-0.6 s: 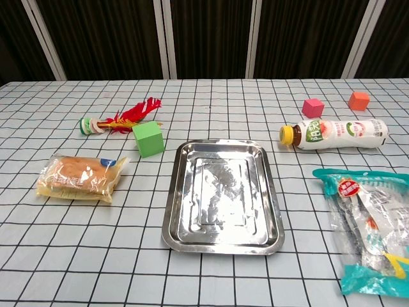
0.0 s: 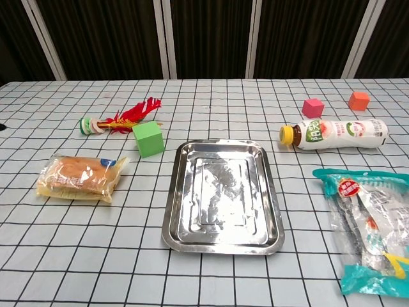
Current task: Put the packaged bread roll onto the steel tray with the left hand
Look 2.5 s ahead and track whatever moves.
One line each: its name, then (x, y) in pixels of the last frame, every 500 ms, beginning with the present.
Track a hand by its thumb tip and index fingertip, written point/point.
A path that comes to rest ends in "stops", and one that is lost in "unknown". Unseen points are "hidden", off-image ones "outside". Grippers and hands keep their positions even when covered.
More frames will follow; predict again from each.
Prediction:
packaged bread roll: (81, 178) (81, 178) (81, 178) (95, 166) (162, 158) (235, 178)
left robot hand: (0, 195)/(6, 127) (70, 201)/(107, 134) (72, 207)/(102, 158) (93, 189)/(115, 143) (157, 179)/(181, 134) (228, 193)/(252, 156)

